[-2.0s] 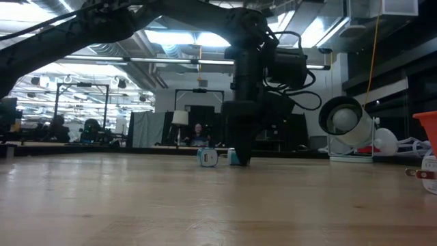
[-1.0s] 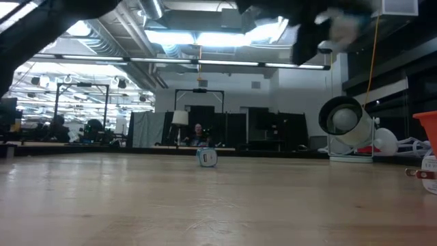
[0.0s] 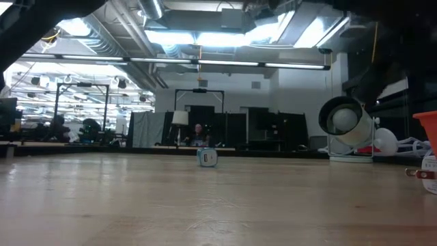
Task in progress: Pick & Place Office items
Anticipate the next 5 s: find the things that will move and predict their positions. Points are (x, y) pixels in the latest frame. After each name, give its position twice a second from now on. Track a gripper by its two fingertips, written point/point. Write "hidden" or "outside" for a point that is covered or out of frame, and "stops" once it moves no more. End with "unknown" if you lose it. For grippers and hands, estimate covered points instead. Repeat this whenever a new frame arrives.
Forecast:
orange plastic basket: (432, 137) (432, 137) (434, 137) (422, 145) (405, 141) (398, 144) (397, 154) stops
robot's left gripper: outside outside outside outside outside outside outside (278, 84)/(306, 74) (210, 128)/(241, 130) (193, 150)/(230, 156) (191, 169)/(226, 174)

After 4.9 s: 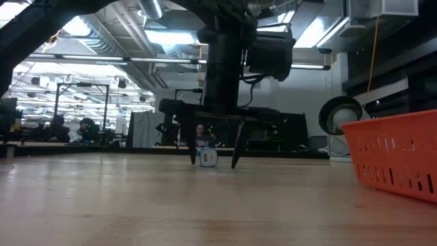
blue and white USB charger: (208, 157) (211, 157) (211, 157) (224, 157) (285, 132) (362, 82) (422, 30) (434, 19) hidden hidden hidden
robot's left gripper: (189, 169)/(226, 174) (195, 169)/(223, 173) (194, 167)/(220, 171) (209, 172)/(224, 173) (288, 145)/(301, 138) (353, 107)/(368, 92) outside outside outside (267, 6)/outside (206, 13)/(218, 6)
robot's right gripper: outside outside outside outside outside outside outside outside outside outside (294, 35)/(312, 55)

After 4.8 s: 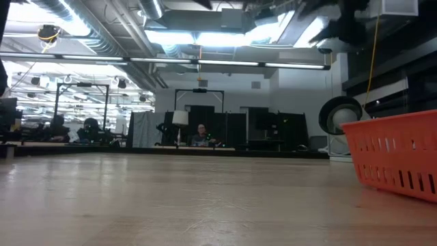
robot's left gripper: (215, 11)/(229, 3) (208, 13)/(215, 5) (217, 9)/outside outside outside outside outside outside stops
robot's right gripper: (300, 14)/(308, 40) (287, 22)/(311, 47) (414, 9)/(386, 43) outside/(379, 21) outside outside outside outside outside outside outside

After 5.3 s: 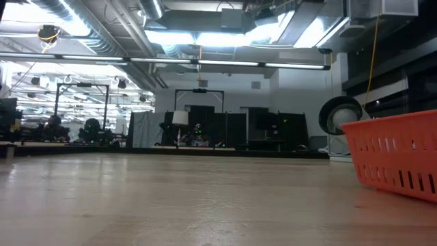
orange plastic basket: (397, 154) (397, 154) (397, 154) (397, 154) (397, 154) (397, 154) (388, 154) (376, 154) (369, 154) stops
robot's right gripper: outside outside outside/(415, 121) outside/(416, 116) (389, 113)/(387, 114) (388, 129)/(388, 129) (346, 124)/(346, 124) (297, 124)/(297, 124) (293, 122)/(292, 122) (370, 83)/(353, 94) (410, 97)/(407, 118)

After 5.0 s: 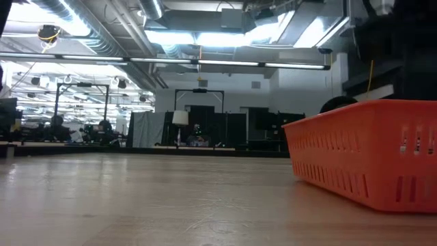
white plug adapter: hidden hidden hidden hidden hidden hidden hidden hidden hidden (324, 113) (311, 127)
robot's right gripper: (410, 97)/(407, 118) (410, 129)/(417, 145) (395, 133)/(405, 151) (408, 167)/(414, 184) (363, 150)/(376, 169) (380, 161)/(394, 177) (384, 169)/(392, 176) (349, 94)/(355, 105) (353, 51)/(348, 71) (326, 99)/(322, 114) (299, 48)/(299, 100)

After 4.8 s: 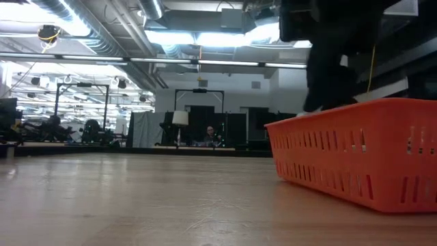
robot's left gripper: outside outside outside outside outside outside outside (170, 14)/outside outside (92, 9)/outside (81, 79)/(60, 55)
robot's right gripper: (310, 66)/(307, 107) (306, 45)/(301, 99) outside outside outside outside outside/(365, 19) (407, 13)/(354, 56) (393, 25)/(350, 66) (388, 28)/(347, 67) (392, 39)/(348, 72)

